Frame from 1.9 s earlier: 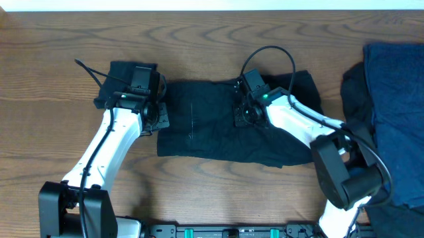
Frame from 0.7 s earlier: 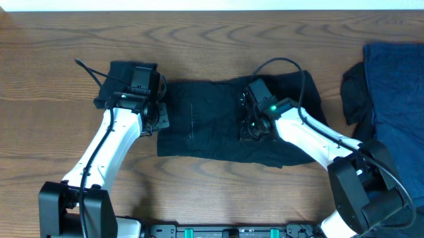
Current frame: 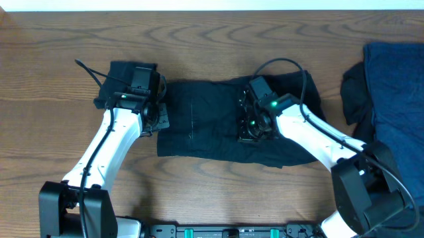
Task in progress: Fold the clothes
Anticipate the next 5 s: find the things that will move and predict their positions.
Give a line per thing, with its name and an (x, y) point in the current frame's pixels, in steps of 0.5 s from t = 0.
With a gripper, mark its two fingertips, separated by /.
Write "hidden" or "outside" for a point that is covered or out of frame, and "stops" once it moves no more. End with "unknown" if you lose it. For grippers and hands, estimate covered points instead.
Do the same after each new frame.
robot's left gripper: (153, 122)/(154, 122) (153, 123)/(154, 122) (153, 122)/(155, 122) (149, 126)/(167, 122) (155, 136)/(174, 132) (161, 137)/(179, 133) (159, 140)/(182, 134) (169, 137)/(171, 137) (169, 140)/(170, 140) (168, 116)/(169, 116) (167, 108)/(167, 108)
robot's right gripper: (240, 139)/(240, 139) (244, 149)/(244, 149) (247, 157)/(247, 157) (246, 157)/(246, 157) (246, 157)/(246, 157) (246, 157)/(246, 157) (246, 157)/(246, 157) (246, 157)/(246, 157) (243, 139)/(243, 139) (242, 123)/(242, 123) (229, 135)/(229, 135)

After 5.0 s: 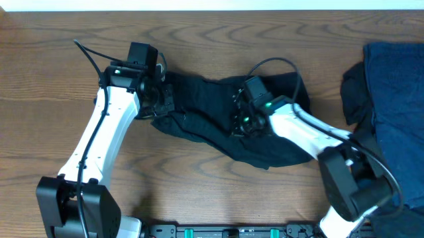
black shorts: (242, 118) (242, 121) (245, 123) (249, 125) (251, 125) (252, 125) (252, 124) (255, 124) (258, 124) (260, 124) (263, 124)
robot's left gripper: (167, 108)/(167, 108) (173, 105)/(174, 105) (180, 108)/(181, 108) (188, 108)/(188, 108) (198, 113)/(198, 113) (198, 112)/(199, 112) (201, 110)/(202, 110) (217, 113)/(217, 113) (236, 114)/(237, 114) (250, 105)/(251, 105) (266, 112)/(267, 113)
robot's right gripper: (229, 135)/(229, 135) (221, 134)/(221, 134) (228, 106)/(228, 106) (212, 113)/(212, 113) (222, 108)/(222, 108) (283, 111)/(283, 111) (297, 128)/(297, 128) (302, 132)/(302, 132) (301, 131)/(301, 131) (293, 134)/(293, 134) (288, 135)/(288, 135)

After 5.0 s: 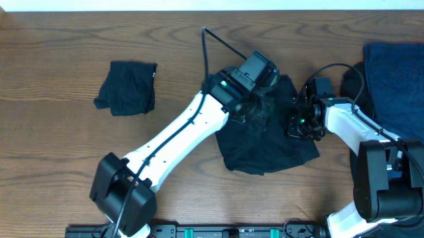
robot's left gripper: (266, 112)/(267, 113) (273, 118)/(274, 118) (285, 118)/(295, 123) (272, 111)/(290, 119) (249, 97)/(266, 102) (248, 102)/(263, 107) (248, 97)/(263, 101) (242, 76)/(255, 79) (230, 86)/(242, 89) (230, 91)/(241, 93) (250, 147)/(252, 148)
robot's right gripper: (288, 135)/(288, 135) (289, 135)/(289, 135) (291, 139)/(292, 139) (327, 106)/(340, 111) (305, 121)/(305, 121) (294, 155)/(294, 155) (295, 159)/(295, 159) (293, 158)/(293, 158) (293, 157)/(293, 158) (286, 144)/(300, 149) (304, 118)/(333, 126)

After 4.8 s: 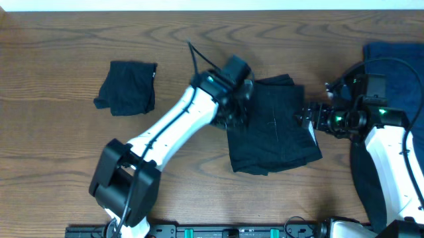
black shorts: (270, 126) (270, 126) (270, 126) (270, 126) (270, 126) (270, 126) (260, 126) (232, 122) (222, 117) stops
robot's left gripper: (244, 128)/(246, 128) (250, 156)/(252, 157) (251, 156)/(253, 156) (218, 155)/(220, 156) (210, 129)/(211, 129) (254, 144)/(255, 144) (254, 156)/(254, 156) (194, 128)/(197, 128) (195, 93)/(196, 93) (205, 141)/(206, 141) (207, 148)/(208, 148)
robot's right gripper: (296, 115)/(323, 123) (309, 118)/(340, 126) stops

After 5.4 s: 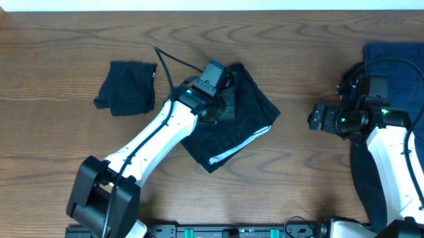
robot's left gripper: (231, 108)/(231, 108) (266, 119)/(267, 119) (272, 125)/(272, 125) (254, 118)/(255, 118) (233, 146)/(233, 146) (225, 152)/(226, 152) (213, 145)/(213, 145) (210, 154)/(211, 154) (210, 159)/(210, 159) (212, 161)/(212, 160) (219, 151)/(219, 151)

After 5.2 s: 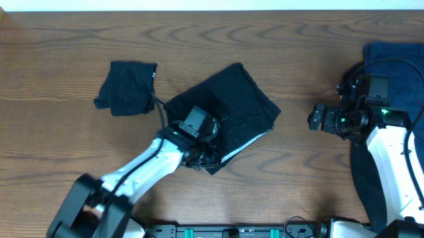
black shorts: (222, 116) (221, 116) (216, 110) (216, 110) (216, 110) (216, 110) (216, 110) (216, 110) (216, 110) (215, 108) (203, 90)
robot's left gripper: (220, 161)/(221, 161) (211, 167)/(211, 167) (188, 146)/(189, 146) (179, 122)/(205, 126) (178, 130)/(205, 129) (173, 134)/(200, 130) (170, 140)/(199, 134) (177, 144)/(201, 137) (188, 142)/(196, 140) (191, 139)/(192, 139) (176, 103)/(177, 103)

